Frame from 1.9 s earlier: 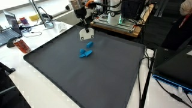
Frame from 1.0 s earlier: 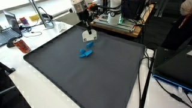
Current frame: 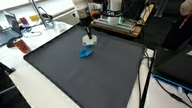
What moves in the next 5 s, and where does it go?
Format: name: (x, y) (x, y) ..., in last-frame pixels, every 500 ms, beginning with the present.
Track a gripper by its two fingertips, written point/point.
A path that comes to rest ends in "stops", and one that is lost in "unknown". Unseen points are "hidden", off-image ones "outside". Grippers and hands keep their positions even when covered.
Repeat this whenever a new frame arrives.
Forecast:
white dough scraper: (90, 41) (91, 42) (91, 43) (89, 44) (84, 43) (81, 42) (79, 39) (78, 35) (77, 34) (75, 32) (75, 32)
blue dough block: (90, 44) (90, 44) (90, 44) hidden (88, 43) (87, 43) stops
gripper: (90, 38)/(91, 39) (92, 40)/(92, 40) (92, 41)/(92, 41) (90, 42)/(90, 42) (84, 41)/(84, 41) (80, 40)/(80, 40) (78, 37)/(78, 37) (79, 32)/(79, 32) (77, 29)/(77, 29) (76, 30)/(76, 30) (78, 31)/(78, 32)

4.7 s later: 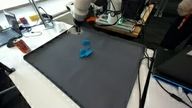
white dough scraper: (75, 31) (76, 32) (76, 33) hidden hidden (76, 34) (76, 36) (75, 37) (73, 37) (74, 35) (75, 33)
gripper: (76, 30)/(76, 31) (78, 32)/(78, 32) (78, 33)/(78, 33) (79, 35)/(79, 35) (76, 32)/(76, 33) (76, 31)/(76, 32) (76, 34)/(76, 35) (76, 36)/(76, 37) (72, 36)/(72, 37) (73, 32)/(73, 32) (75, 30)/(75, 30)

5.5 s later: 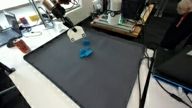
white dough scraper: (76, 34) (73, 38) (71, 41) (73, 41) (72, 42) (69, 42) (69, 41) (71, 39) (76, 37) (78, 36) (81, 36)
gripper: (76, 31)/(76, 32) (73, 35)/(73, 35) (72, 38)/(72, 38) (74, 38)/(74, 38) (73, 39)/(73, 39) (70, 40)/(70, 40) (70, 39)/(70, 39) (72, 37)/(72, 37) (77, 35)/(77, 35) (79, 34)/(79, 34) (82, 33)/(82, 33)

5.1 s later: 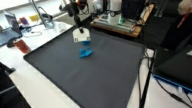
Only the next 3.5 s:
white dough scraper: (82, 36) (84, 34) (85, 33) (87, 32) (87, 32) (87, 31) (87, 28) (89, 21)
gripper: (82, 33)/(82, 33) (84, 30)/(84, 30) (85, 30)/(85, 30) (88, 29)/(88, 30) (88, 29)/(89, 29) (88, 28)/(88, 29) (88, 24)/(88, 25) (89, 17)/(90, 17)

